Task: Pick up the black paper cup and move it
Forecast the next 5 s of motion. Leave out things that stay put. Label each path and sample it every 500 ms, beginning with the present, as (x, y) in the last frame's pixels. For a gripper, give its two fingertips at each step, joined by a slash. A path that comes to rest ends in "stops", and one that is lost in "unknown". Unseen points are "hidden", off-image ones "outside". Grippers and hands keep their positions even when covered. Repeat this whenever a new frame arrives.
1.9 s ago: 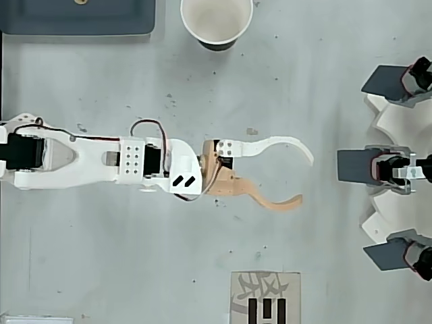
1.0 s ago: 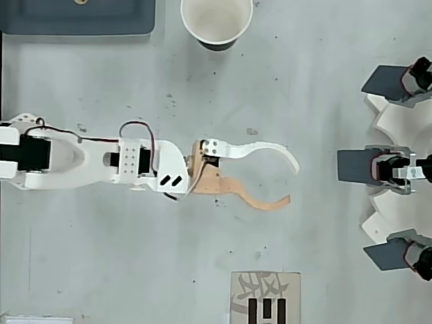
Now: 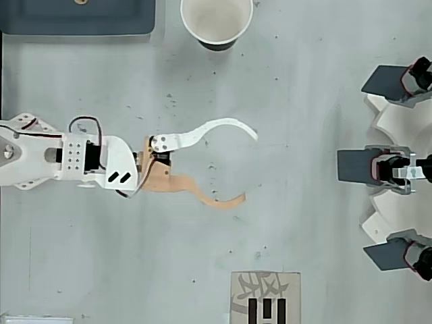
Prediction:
gripper: (229, 172)/(231, 150) (209, 171)/(212, 136) (197, 160)/(198, 115) (193, 122)/(184, 71) (191, 99)/(176, 49) (194, 74)/(172, 25) (202, 50)/(177, 3) (221, 32)/outside (231, 29)/outside (231, 25)/outside (230, 23)/outside

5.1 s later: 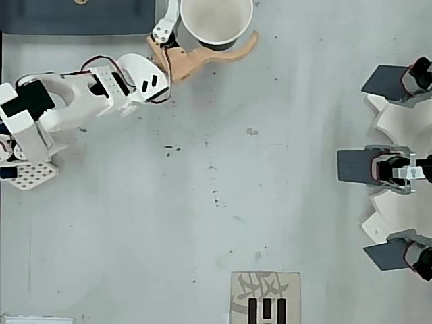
black paper cup with white interior: (217, 19) (223, 20) (226, 20) (214, 24) (201, 33) (190, 48) (189, 72) (206, 101) (231, 130) (256, 159) (278, 169)
gripper: (231, 22)/outside (231, 22)/(221, 5) (231, 23)/(225, 14) (220, 28)/(214, 19) (206, 38)/(201, 30) (194, 52)/(189, 43) (196, 77)/(192, 67) (206, 112)/(204, 102) (219, 148)/(218, 138) (256, 165)/(257, 155) (284, 170)/(284, 159)

